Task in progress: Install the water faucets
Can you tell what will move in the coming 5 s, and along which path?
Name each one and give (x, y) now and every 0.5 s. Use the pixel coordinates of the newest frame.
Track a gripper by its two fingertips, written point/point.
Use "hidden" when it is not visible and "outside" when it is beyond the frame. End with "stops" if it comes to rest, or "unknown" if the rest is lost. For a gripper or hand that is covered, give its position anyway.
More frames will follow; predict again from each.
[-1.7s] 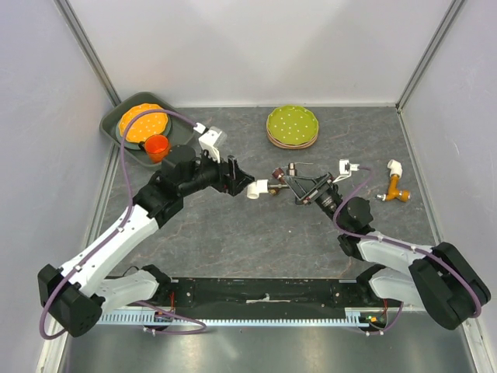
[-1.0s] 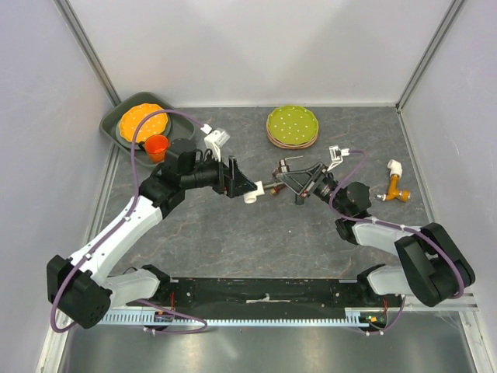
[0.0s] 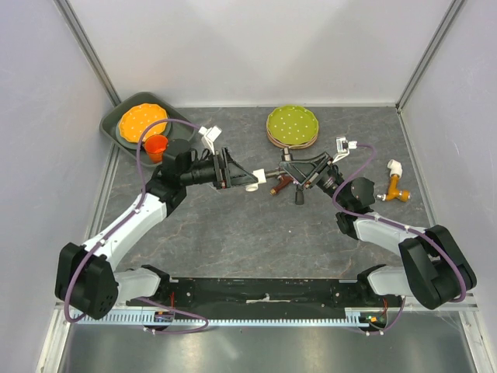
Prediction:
white plastic elbow fitting: (256, 180) (256, 180) (256, 180) (257, 183) (257, 190) (256, 197) (250, 192) (241, 182) (242, 181) (247, 183) (250, 183)
dark metal lever faucet: (283, 166) (284, 166) (284, 166) (287, 168) (284, 175) (281, 180) (272, 177) (260, 169) (260, 180) (268, 188) (275, 190)
robot's left gripper: (249, 180)/(257, 179) (253, 182)/(257, 181) (255, 182)/(255, 181) (253, 183)/(255, 185) (251, 188)/(256, 194) (250, 195)/(254, 201) (250, 196)/(254, 201) (233, 181)/(239, 187) (234, 179)/(240, 184) (241, 179)/(245, 183) (244, 178)/(248, 183)
robot's right gripper: (281, 162)/(282, 161) (281, 161)/(282, 160) (281, 160)/(282, 159) (283, 164)/(284, 163) (281, 169)/(281, 170) (278, 179)/(279, 181) (278, 180)/(280, 184) (288, 166)/(297, 172) (292, 179)/(308, 169) (280, 199)/(292, 186) (273, 208)/(280, 198)

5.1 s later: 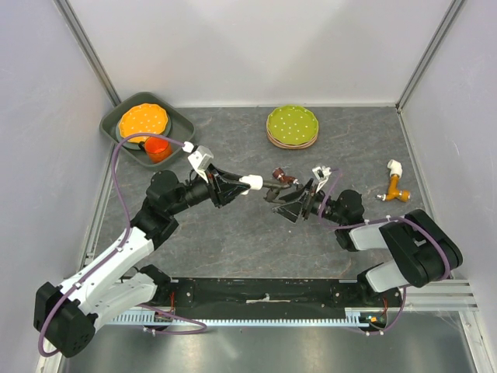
robot's left gripper: (245, 178)/(248, 183) (248, 181)/(251, 186) (248, 180)/(251, 184) (254, 181)/(258, 190) (256, 188)/(259, 196) (257, 190)/(260, 198) (258, 190)/(261, 200) (256, 189)/(260, 199) (254, 188)/(257, 197) (247, 185)/(250, 196) (250, 185)/(254, 193)
robot's right gripper: (272, 209)/(279, 199) (271, 205)/(274, 194) (274, 199)/(274, 196) (274, 201)/(274, 197) (274, 202)/(274, 198) (273, 204)/(273, 198) (270, 203)/(271, 197) (270, 205)/(270, 198) (268, 202)/(268, 196) (264, 201)/(263, 201) (268, 189)/(269, 187)

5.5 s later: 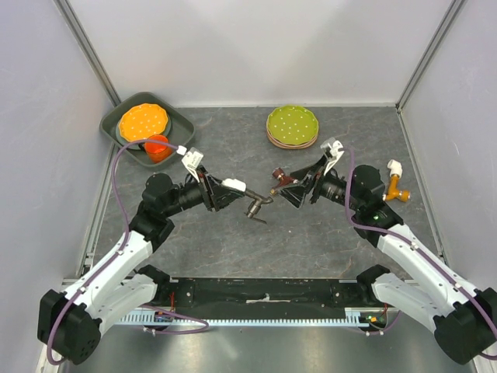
white plastic elbow fitting: (234, 186) (231, 182) (230, 176) (229, 172) (227, 171) (227, 172) (228, 173) (233, 182) (233, 187) (232, 190) (230, 184)
dark metal lever faucet: (257, 203) (254, 200) (253, 195) (251, 190) (249, 187) (251, 185) (254, 181) (258, 191) (260, 197) (261, 201) (259, 196)
robot's left gripper: (239, 187)/(243, 191) (236, 184)/(240, 186) (235, 176)/(239, 177) (233, 176)/(238, 178) (233, 177)/(237, 178) (232, 178)/(237, 180) (232, 178)/(236, 180) (237, 186)/(240, 189) (238, 190)/(240, 195) (238, 192)/(238, 199) (236, 187)/(238, 192)
robot's right gripper: (277, 189)/(290, 174) (264, 221)/(272, 194) (243, 232)/(254, 203) (241, 214)/(251, 197) (240, 206)/(246, 192) (244, 194)/(246, 189) (256, 181)/(256, 181) (267, 171)/(267, 171) (261, 169)/(267, 164) (251, 190)/(265, 176) (273, 173)/(295, 156)

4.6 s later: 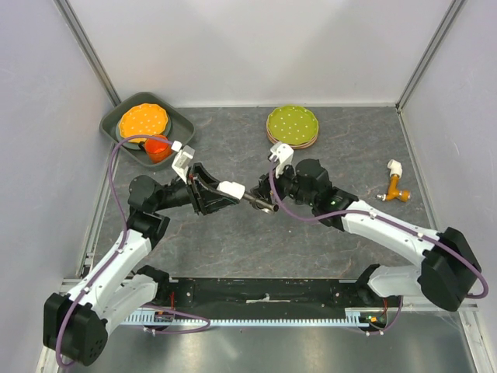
white plastic elbow fitting: (231, 190) (230, 183) (225, 177) stops
dark metal lever faucet: (261, 201) (259, 195) (253, 188) (253, 188) (252, 189) (251, 188) (251, 181) (253, 180) (257, 185) (258, 183) (256, 174)
robot's left gripper: (238, 192)/(238, 198) (236, 186)/(238, 190) (231, 181)/(234, 182) (231, 179)/(233, 181) (231, 179)/(232, 181) (228, 179)/(230, 181) (226, 176)/(229, 180) (228, 180)/(231, 184) stops
robot's right gripper: (252, 189)/(267, 175) (276, 175)/(298, 158) (265, 205)/(281, 183) (252, 214)/(262, 192) (244, 218)/(250, 193) (242, 225)/(244, 202) (249, 211)/(254, 187) (254, 180)/(270, 163) (263, 188)/(279, 164) (260, 194)/(276, 170) (262, 177)/(281, 158)

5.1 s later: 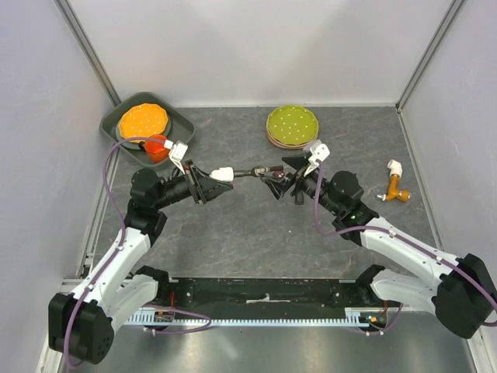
white plastic elbow fitting: (222, 175) (225, 179) (226, 180) (226, 180) (226, 181) (226, 182) (227, 183) (227, 184) (228, 185) (227, 183) (226, 181)
dark metal lever faucet: (256, 172) (259, 176) (259, 176) (259, 177) (259, 178) (258, 179) (257, 180) (257, 185) (257, 189) (255, 188) (253, 186)
robot's left gripper: (230, 182)/(232, 185) (232, 187)/(234, 190) (232, 186)/(234, 190) (233, 187)/(235, 190) (234, 188)/(235, 191) (233, 188)/(235, 192) (233, 189)/(235, 192) (234, 190)/(235, 194) (234, 192)/(236, 196) (231, 188)/(234, 190) (232, 187)/(233, 189)
robot's right gripper: (263, 175)/(283, 158) (267, 167)/(285, 151) (283, 170)/(305, 155) (269, 173)/(287, 155) (262, 168)/(281, 155) (276, 167)/(297, 151) (265, 167)/(283, 150) (257, 169)/(274, 154) (260, 177)/(276, 160) (250, 212)/(261, 181) (249, 200)/(263, 174)

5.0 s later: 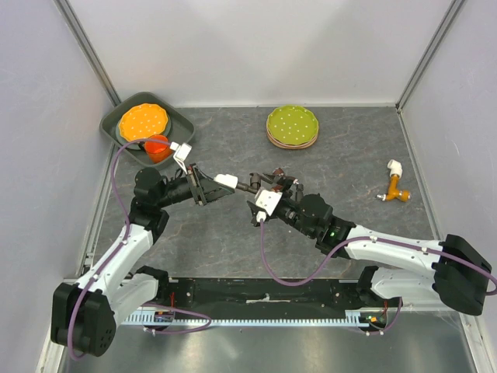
robot's right gripper: (249, 200)/(263, 174) (249, 192)/(260, 174) (247, 197)/(252, 188) (246, 192)/(247, 186) (242, 189)/(240, 191) (252, 180)/(256, 170) (252, 200)/(269, 176) (240, 217)/(255, 191) (244, 205)/(258, 187) (248, 194)/(253, 188) (253, 181)/(260, 173)

